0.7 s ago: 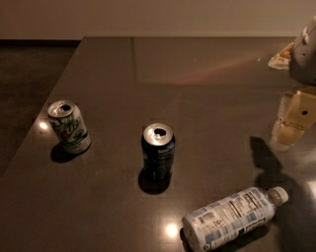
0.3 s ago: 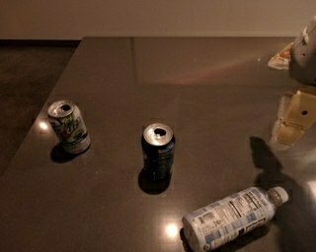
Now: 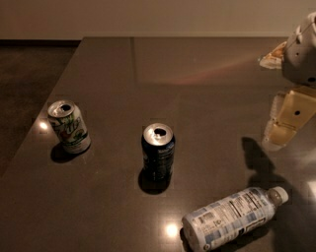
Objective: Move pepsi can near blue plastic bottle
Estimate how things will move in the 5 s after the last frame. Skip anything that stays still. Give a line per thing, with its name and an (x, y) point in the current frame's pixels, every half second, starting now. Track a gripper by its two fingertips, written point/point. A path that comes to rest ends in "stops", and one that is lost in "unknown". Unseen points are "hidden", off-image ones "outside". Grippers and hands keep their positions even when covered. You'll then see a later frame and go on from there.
dark blue pepsi can: (159, 152) (159, 152) (159, 152) (159, 152) (159, 152) (159, 152) (159, 153) (163, 153) (178, 150) (198, 155) (212, 161)
robot gripper: (260, 64)/(269, 148) (229, 74)/(240, 161) (199, 85)/(212, 169) (185, 91)/(197, 172) (171, 96)/(184, 177) (158, 105)/(171, 178) (147, 122)/(156, 168) (150, 126)/(158, 161) (165, 123)/(173, 158) (184, 128)/(194, 164) (198, 134)/(209, 171)

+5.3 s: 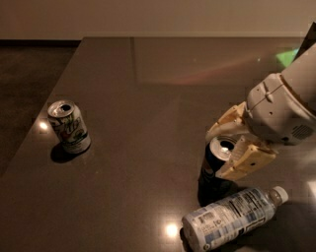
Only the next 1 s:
robot gripper: (207, 138)/(219, 176) (209, 134)/(224, 180) (208, 120)/(228, 190)

